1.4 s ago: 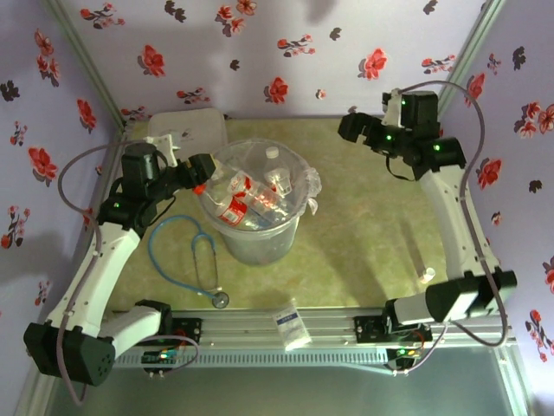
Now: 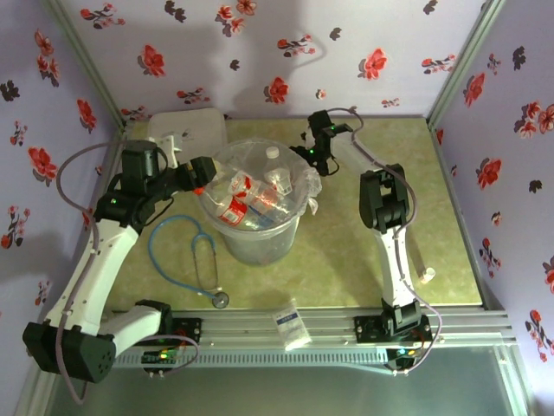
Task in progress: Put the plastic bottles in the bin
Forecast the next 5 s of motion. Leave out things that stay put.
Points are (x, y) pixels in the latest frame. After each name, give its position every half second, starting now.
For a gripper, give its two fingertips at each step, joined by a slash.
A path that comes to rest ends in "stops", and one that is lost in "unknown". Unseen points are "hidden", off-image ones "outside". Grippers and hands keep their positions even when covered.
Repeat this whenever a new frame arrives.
clear bottle with red cap: hidden hidden (332, 197) (332, 197) (332, 198) (347, 179) (337, 148) (283, 127) (261, 164) (262, 166) (263, 169)
robot's left gripper: (189, 168)/(210, 162) (188, 169)/(210, 163) (187, 170)/(209, 164) (189, 166)/(210, 160) (186, 166)/(208, 160) (182, 163)/(207, 156) (182, 162)/(202, 153) (182, 174)/(196, 163) (186, 177)/(198, 164) (188, 172)/(198, 159) (194, 174)/(205, 162)
robot's right gripper: (285, 163)/(309, 170) (301, 166)/(320, 174) (328, 185)/(349, 197) (315, 188)/(343, 191) (321, 196)/(342, 197) (337, 178)/(354, 181) (353, 120)/(370, 125) (275, 107)/(292, 105) (251, 161)/(270, 157) (251, 163)/(279, 157) (255, 145)/(273, 141)

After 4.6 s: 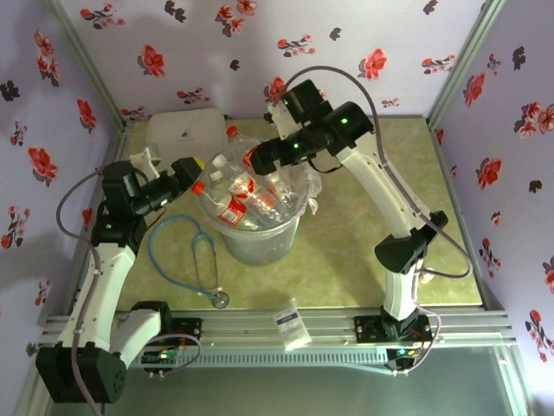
clear bottle with red cap: (262, 166) (263, 170) (265, 170) (268, 167) (283, 164) stops
bin with plastic liner: (256, 200) (256, 200) (257, 200) (259, 199) (271, 195) stops
clear bottle with red cap: (234, 211) (234, 212) (235, 211) (237, 208) (248, 202) stops
white-capped bottle with red label: (252, 192) (252, 191) (252, 189) (253, 187) (264, 183) stops
clear bottle with white cap: (278, 179) (278, 181) (280, 181) (282, 180) (295, 177) stops
clear bottle with white cap: (244, 202) (244, 204) (245, 203) (248, 201) (261, 196) stops
robot's left gripper: (189, 173)/(199, 160) (195, 174)/(207, 162) (200, 172)/(211, 160) (203, 172)/(214, 160) (222, 161)/(236, 150) (205, 150)/(225, 141) (141, 176)/(169, 161) (129, 221)/(154, 202) (132, 205)/(161, 193) (147, 196)/(177, 190) (147, 194)/(177, 189)
robot's right gripper: (252, 156)/(280, 150) (252, 152)/(270, 148) (251, 158)/(267, 155) (272, 133)/(296, 132) (332, 130)/(358, 136) (361, 146)/(393, 158) (380, 171)/(410, 185) (384, 190)/(412, 203) (385, 184)/(414, 197) stops

